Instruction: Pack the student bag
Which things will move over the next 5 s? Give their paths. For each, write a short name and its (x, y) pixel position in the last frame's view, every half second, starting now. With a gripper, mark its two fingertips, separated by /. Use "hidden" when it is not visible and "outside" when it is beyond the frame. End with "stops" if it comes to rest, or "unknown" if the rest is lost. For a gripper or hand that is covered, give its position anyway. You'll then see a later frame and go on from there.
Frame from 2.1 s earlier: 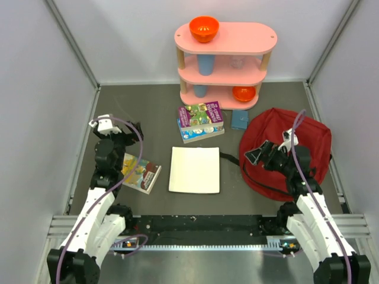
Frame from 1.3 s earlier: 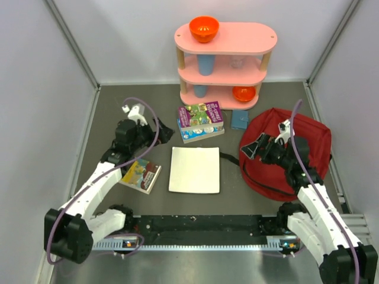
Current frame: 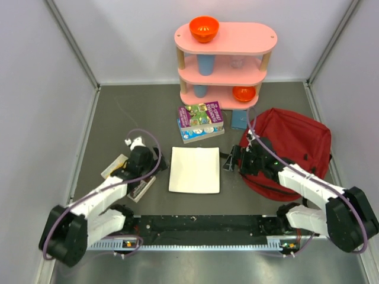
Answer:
white notebook: (195, 170) (195, 170) (195, 170) (189, 169) (180, 168) (172, 167) (171, 167) (171, 167) (169, 166) (158, 157) (155, 153)
red backpack: (285, 153) (278, 157) stops
robot's left gripper: (151, 170)/(167, 162) (143, 167)/(160, 160) (144, 163)/(161, 158) (143, 159)/(160, 155) (143, 160)/(161, 157) (165, 169)/(181, 175) (178, 167)/(195, 179) (185, 171)/(199, 185) (180, 170)/(196, 182) (164, 161)/(183, 166) (154, 140)/(173, 142)
robot's right gripper: (223, 167)/(238, 171) (212, 167)/(229, 170) (206, 167)/(224, 169) (198, 170)/(214, 173) (179, 161)/(195, 166) (213, 130)/(230, 136) (235, 135)/(253, 143) (234, 141)/(253, 148) stops

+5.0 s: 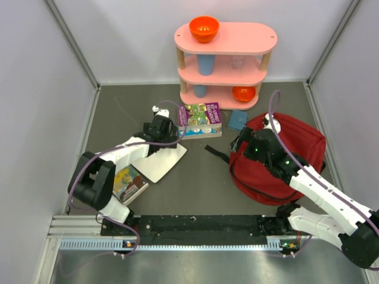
white notebook: (155, 153) (155, 153) (150, 150) (140, 140) (131, 134) (129, 133) (129, 133) (129, 131) (132, 114) (131, 105) (131, 105)
robot's left gripper: (154, 142)/(172, 143) (181, 149)/(198, 155) (173, 171)/(191, 174) (163, 152)/(180, 151) (156, 130)/(172, 127) (143, 150)/(159, 141) (130, 158)/(143, 144) (129, 156)/(140, 141) (137, 131)/(148, 118) (135, 124)/(146, 112) (160, 132)/(175, 126)
robot's right gripper: (232, 143)/(250, 150) (234, 146)/(252, 153) (235, 146)/(254, 153) (234, 147)/(252, 154) (233, 148)/(251, 154) (232, 149)/(250, 155) (231, 149)/(249, 155) (231, 149)/(249, 155) (229, 152)/(248, 157) (243, 149)/(261, 156) (304, 154)/(317, 173)

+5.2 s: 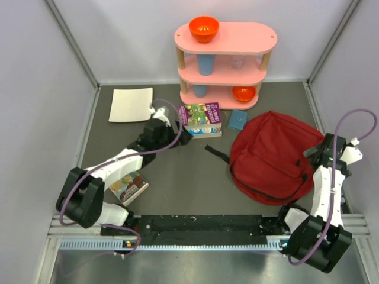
red backpack: (277, 157) (277, 157) (277, 157) (278, 158) (274, 153) (251, 142) (221, 139) (219, 139) stops
robot's left gripper: (177, 139)/(192, 136) (222, 162)/(237, 162) (233, 166)/(245, 165) (227, 167)/(240, 167) (238, 169)/(238, 169) (210, 118)/(210, 118) (177, 132)/(188, 134) (164, 134)/(182, 136) (203, 158)/(219, 166) (229, 165)/(241, 171) (233, 168)/(240, 171)
robot's right gripper: (311, 159)/(323, 178) (308, 164)/(320, 183) (302, 158)/(314, 176) (298, 155)/(311, 173) (295, 154)/(308, 172) (288, 144)/(300, 160) (262, 154)/(274, 166) (253, 152)/(266, 163) (254, 154)/(256, 156) (255, 158)/(255, 158) (255, 159)/(255, 159)

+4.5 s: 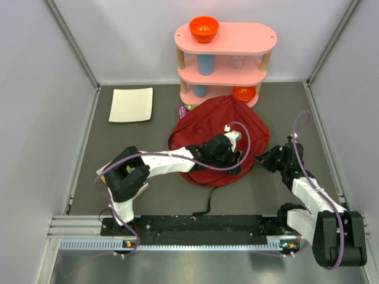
robot's left gripper: (230, 166)/(241, 171) (233, 168)/(240, 170) (235, 167)/(238, 168) (235, 170)/(235, 170) (232, 171)/(232, 171) (216, 173)/(216, 173) (210, 174)/(210, 174) (220, 173)/(220, 173) (222, 172)/(222, 172) (221, 175)/(221, 175) (219, 175)/(219, 175)
robot's right gripper: (255, 158)/(255, 158) (255, 159)/(255, 159) (256, 159)/(256, 159) (256, 162)/(256, 162) (257, 162)/(257, 162) (264, 156)/(264, 156) (260, 144)/(270, 156) (248, 164)/(257, 176) (240, 169)/(247, 184) (229, 171)/(235, 182) (230, 172)/(230, 172)

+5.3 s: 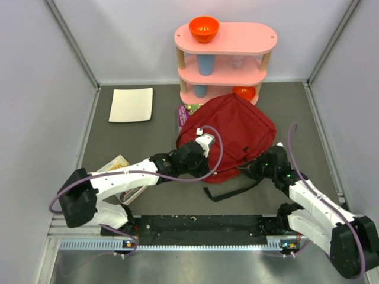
red backpack: (227, 138) (233, 137) (233, 138) (233, 138) (233, 138) (239, 140) (241, 141) (242, 144) stops
robot's left gripper: (209, 170)/(209, 170) (194, 167)/(194, 167) (201, 171)/(201, 171) (202, 169)/(202, 169) (202, 169)/(202, 169) (197, 164)/(197, 164) (195, 161)/(195, 161) (202, 169)/(202, 169) stops
robot's right gripper: (238, 167)/(238, 167) (254, 164)/(254, 164) (248, 157)/(256, 170) (227, 174)/(234, 189) (225, 171)/(225, 171) (240, 170)/(240, 170) (254, 164)/(254, 164) (246, 163)/(257, 177) (236, 174)/(243, 192) (222, 167)/(227, 184) (225, 170)/(225, 170)

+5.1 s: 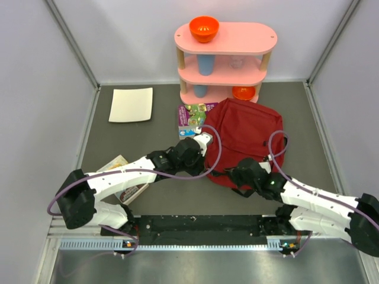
red backpack: (243, 144) (247, 148) (249, 150) (249, 150) (244, 151) (239, 154) stops
robot's left gripper: (204, 169)/(204, 169) (214, 156)/(214, 156) (209, 152)/(209, 152) (210, 148)/(210, 148) (200, 143)/(209, 147) (172, 133)/(192, 138) (159, 146)/(179, 147) (161, 148)/(180, 149) (155, 151)/(175, 150) (124, 156)/(141, 145) (112, 172)/(126, 156)
robot's right gripper: (225, 169)/(225, 169) (235, 179)/(235, 179) (238, 180)/(238, 180) (238, 182)/(238, 182) (231, 181)/(231, 181) (199, 171)/(210, 173) (212, 169)/(226, 163) (211, 182)/(221, 174) (217, 181)/(219, 179) (190, 172)/(203, 165) (203, 145)/(219, 147)

